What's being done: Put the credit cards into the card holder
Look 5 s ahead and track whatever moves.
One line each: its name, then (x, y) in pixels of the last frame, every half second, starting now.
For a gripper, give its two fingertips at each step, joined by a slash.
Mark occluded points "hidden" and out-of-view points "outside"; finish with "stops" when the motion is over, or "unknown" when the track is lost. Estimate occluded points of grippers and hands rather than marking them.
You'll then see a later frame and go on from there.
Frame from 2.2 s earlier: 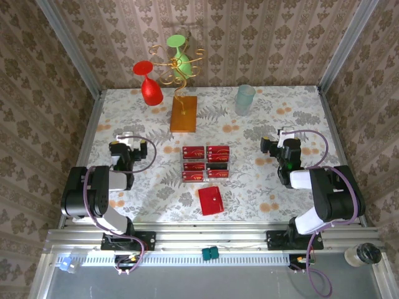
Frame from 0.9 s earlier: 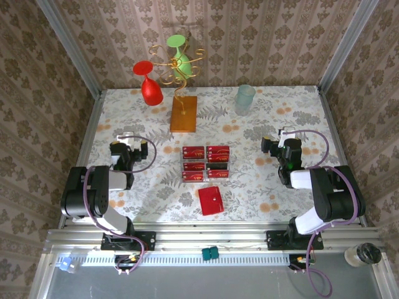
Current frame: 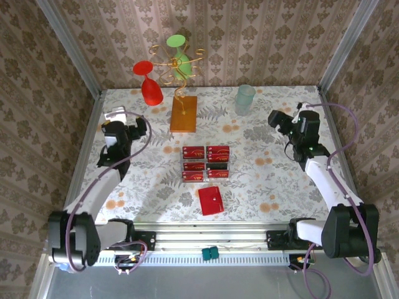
clear stand with red cards: (206, 164) (206, 164) (206, 164) (209, 162) (222, 154) (237, 143) stops
robot's left gripper: (114, 121)/(138, 117) (136, 155)/(158, 148) (146, 165)/(168, 161) (153, 161)/(174, 158) (168, 149)/(189, 147) (188, 130)/(208, 128) (184, 131)/(204, 130) (166, 142)/(188, 139) (168, 156)/(189, 153) stops
robot's right gripper: (274, 113)/(292, 121) (234, 164)/(251, 164) (229, 181)/(246, 179) (227, 175)/(245, 172) (239, 162)/(258, 164) (249, 155)/(267, 159) (249, 149)/(267, 153) (231, 177)/(241, 178) (223, 199)/(231, 200) (218, 204)/(226, 205) (215, 203)/(223, 205)

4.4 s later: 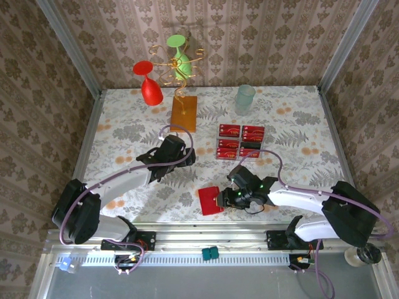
red card holder wallet: (211, 201) (209, 200) (208, 199) (207, 189) (207, 157) (203, 153) (203, 153) (202, 154) (199, 155) (198, 150) (197, 145)
robot's left gripper: (168, 156)/(190, 153) (168, 156)/(190, 153) (168, 156)/(190, 154) (172, 157)/(193, 154) (184, 144)/(197, 138) (194, 144)/(201, 138) (199, 142)/(202, 140) (199, 141)/(200, 140) (195, 141)/(196, 141) (193, 141)/(194, 141) (190, 135)/(191, 134)
robot's right gripper: (218, 204)/(226, 205) (215, 203)/(224, 205) (215, 204)/(220, 205) (216, 195)/(216, 195) (213, 159)/(213, 160) (210, 158)/(210, 158) (210, 157)/(210, 157) (213, 152)/(220, 156) (198, 154)/(210, 154) (210, 156)/(216, 156) (223, 157)/(233, 159)

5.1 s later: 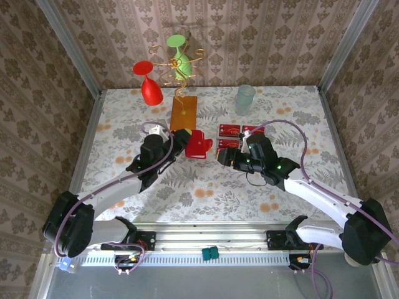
red card holder wallet: (196, 145) (196, 140) (195, 136) (195, 135) (196, 135) (197, 142) (203, 158) (209, 168) (212, 170) (213, 174) (212, 176)
robot's left gripper: (189, 132)/(190, 131) (186, 124)/(187, 124) (186, 124)/(187, 123) (188, 124)/(188, 123) (188, 122)/(188, 121) (186, 132)/(190, 124) (181, 137)/(197, 133) (195, 146)/(214, 151) (196, 151)/(212, 156) (187, 161)/(201, 165) (184, 167)/(197, 172)
robot's right gripper: (218, 156)/(228, 159) (205, 139)/(210, 144) (206, 132)/(209, 136) (203, 135)/(205, 138) (201, 134)/(202, 135) (205, 142)/(205, 143) (213, 161)/(213, 161) (217, 165)/(217, 165) (219, 166)/(219, 166) (223, 168)/(223, 169) (226, 174)/(226, 175)

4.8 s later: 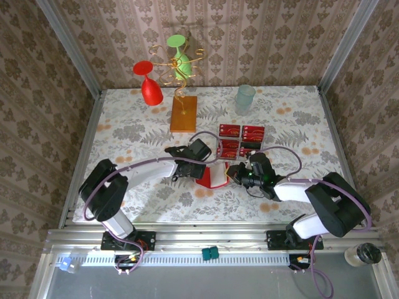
red card holder wallet: (213, 175) (211, 176) (209, 178) (208, 179) (208, 179) stops
robot's left gripper: (184, 165)/(198, 170) (181, 171)/(195, 175) (181, 169)/(194, 174) (181, 169)/(194, 173) (178, 171)/(191, 175) (177, 170)/(191, 174) (175, 168)/(188, 172) (174, 166)/(188, 169) (168, 171)/(182, 174) (169, 168)/(184, 170) (170, 173)/(185, 175)
robot's right gripper: (226, 172)/(226, 172) (224, 177)/(224, 177) (227, 168)/(233, 173) (227, 166)/(228, 167) (225, 171)/(226, 171) (229, 177)/(229, 177) (227, 171)/(228, 171) (206, 169)/(206, 169) (198, 175)/(198, 175) (196, 175)/(197, 175) (201, 168)/(201, 169)

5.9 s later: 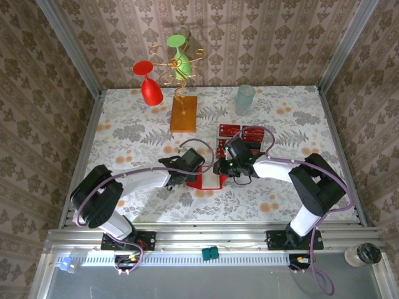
robot's left gripper: (177, 168)/(192, 170) (176, 171)/(190, 174) (181, 165)/(195, 167) (199, 164)/(212, 163) (194, 175)/(207, 174) (192, 177)/(204, 177) (191, 176)/(203, 176) (190, 173)/(201, 173) (187, 176)/(199, 177) stops
robot's right gripper: (214, 170)/(217, 171) (211, 168)/(214, 169) (213, 167)/(214, 168) (217, 164)/(218, 165) (218, 166)/(219, 167) (215, 167)/(215, 167) (212, 166)/(213, 166) (222, 174)/(223, 174) (220, 167)/(220, 167) (213, 169)/(214, 169) (211, 169)/(211, 169)

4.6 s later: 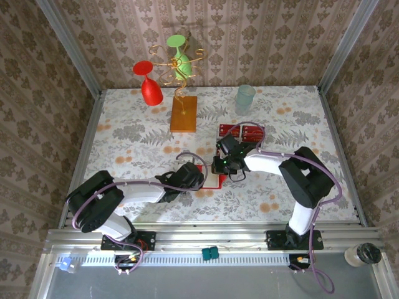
robot's left gripper: (187, 176)/(200, 177) (187, 176)/(200, 176) (187, 176)/(202, 177) (188, 174)/(203, 175) (190, 176)/(201, 177) (190, 176)/(200, 176) (190, 176)/(200, 176) (186, 171)/(200, 172) (165, 166)/(180, 165) (162, 168)/(177, 167) (164, 170)/(179, 168)
robot's right gripper: (214, 170)/(214, 170) (210, 169)/(211, 169) (208, 169)/(208, 169) (207, 169)/(208, 169) (207, 169)/(207, 169) (205, 166)/(211, 167) (204, 165)/(212, 167) (199, 168)/(207, 170) (182, 162)/(194, 165) (180, 168)/(193, 172) (186, 164)/(196, 167)

